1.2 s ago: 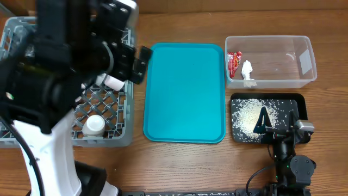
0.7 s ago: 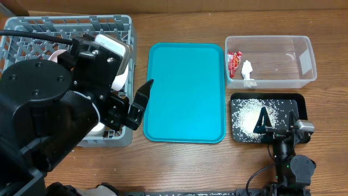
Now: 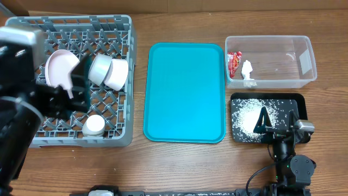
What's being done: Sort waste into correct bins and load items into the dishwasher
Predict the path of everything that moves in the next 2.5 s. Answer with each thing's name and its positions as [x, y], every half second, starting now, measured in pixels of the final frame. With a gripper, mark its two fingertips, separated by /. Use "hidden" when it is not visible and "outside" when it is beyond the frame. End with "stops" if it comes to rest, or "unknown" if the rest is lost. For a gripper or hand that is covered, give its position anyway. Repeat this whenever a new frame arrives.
robot's left gripper: [35, 47]/[91, 58] [75, 72]/[118, 85] [98, 102]/[133, 114] [104, 109]/[134, 115] [106, 113]/[135, 118] [106, 113]/[135, 118]

